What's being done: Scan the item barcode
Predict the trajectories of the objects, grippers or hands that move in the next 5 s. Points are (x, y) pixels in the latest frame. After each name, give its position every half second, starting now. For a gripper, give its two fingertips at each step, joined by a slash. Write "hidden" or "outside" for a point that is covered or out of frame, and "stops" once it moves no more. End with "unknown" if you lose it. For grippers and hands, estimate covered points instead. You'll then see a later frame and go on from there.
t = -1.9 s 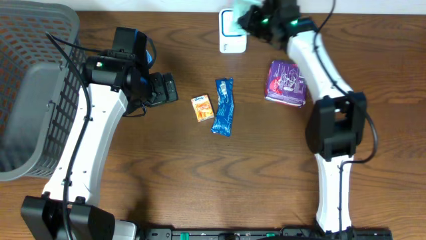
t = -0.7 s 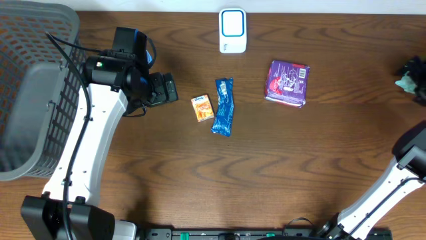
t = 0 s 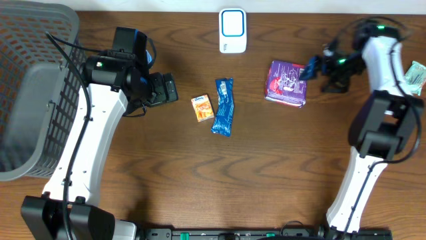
purple and red package: (287, 83) (286, 82) (298, 76) (314, 68) (289, 71) (272, 76) (262, 83) (262, 84) (262, 50) (231, 28) (262, 24)
robot's right gripper: (301, 78)/(321, 89) (286, 93)/(298, 100) (303, 84)/(309, 86) (314, 80)/(321, 80) (268, 94)/(292, 88) (249, 72)/(281, 68) (274, 70)/(299, 75) (270, 90)/(271, 90) (272, 56)/(272, 56) (233, 36)/(234, 36) (261, 33)/(261, 34)

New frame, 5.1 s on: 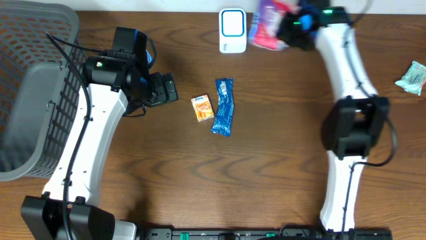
purple and red package: (272, 24) (360, 53) (381, 76) (384, 82) stops
blue Oreo pack: (224, 107) (224, 107) (224, 107) (224, 107) (224, 107) (225, 106) (226, 106) (238, 101) (259, 93) (271, 91) (271, 97)
robot's right gripper: (280, 35)/(280, 36) (369, 63)/(370, 64) (390, 72)/(413, 94) (320, 58)/(338, 73) (242, 85)/(265, 85) (209, 122)/(233, 118) (222, 126)/(238, 124) (237, 128)/(239, 128) (272, 103)/(273, 103) (270, 122)/(285, 120) (248, 108)/(272, 100)

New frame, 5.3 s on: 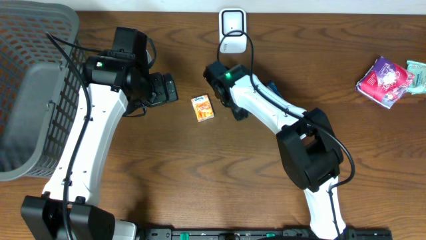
blue Oreo pack: (272, 100) (273, 103) (272, 107) (269, 110) (265, 114) (270, 113) (270, 113) (270, 109) (271, 109) (272, 110) (279, 122)
robot's right gripper: (248, 110)/(269, 100) (270, 108)/(287, 103) (284, 110)/(284, 110) (249, 105)/(249, 105) (267, 111)/(269, 114) (288, 92)/(303, 98) (259, 106)/(273, 105) (264, 103)/(277, 103) (271, 98)/(281, 97) (277, 126)/(277, 126) (274, 124)/(294, 124)

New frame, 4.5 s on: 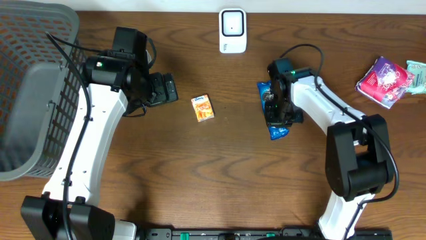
blue Oreo pack: (272, 110) (279, 122) (279, 122) (275, 119) (252, 67) (231, 25) (236, 28) (321, 42) (386, 72) (409, 97) (409, 103)
robot's right gripper: (277, 126)/(277, 126) (274, 124)/(294, 124) (267, 118)/(290, 118) (270, 120)/(270, 120) (245, 65)/(245, 65) (227, 21)/(227, 21) (228, 30)/(228, 30) (321, 33)/(321, 33) (413, 64)/(413, 64) (409, 85)/(424, 94) (373, 55)/(388, 67)

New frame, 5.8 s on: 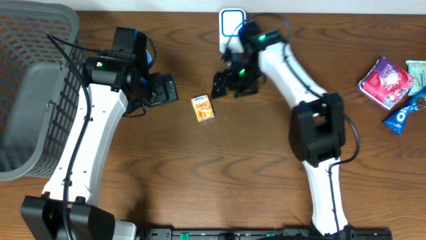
small orange tissue pack: (202, 108) (203, 109) (214, 103) (226, 108) (229, 125) (223, 131) (229, 117) (249, 100) (253, 104) (256, 101) (255, 101)
robot's right gripper: (212, 96)/(232, 96) (204, 109)/(209, 110) (218, 101)/(218, 101) (230, 109)/(230, 109) (233, 125)/(233, 125) (226, 134)/(226, 134) (237, 114)/(237, 114) (249, 98)/(254, 97) (250, 104)/(269, 101) (253, 97)/(265, 97) (260, 93)/(270, 95)

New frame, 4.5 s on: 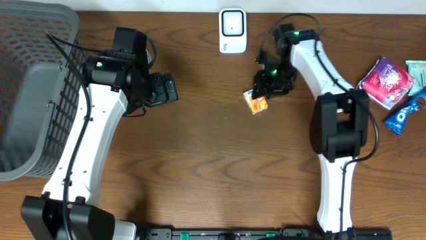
small orange tissue pack: (256, 101) (255, 101) (254, 101) hidden hidden hidden hidden hidden (422, 85) (419, 90) (419, 91)
robot's right gripper: (253, 97)/(265, 97) (260, 93)/(270, 95) (257, 101)/(257, 102) (257, 68)/(257, 68) (247, 13)/(247, 13) (243, 18)/(243, 18) (297, 20)/(297, 20) (417, 62)/(417, 62) outside (407, 76)/outside outside

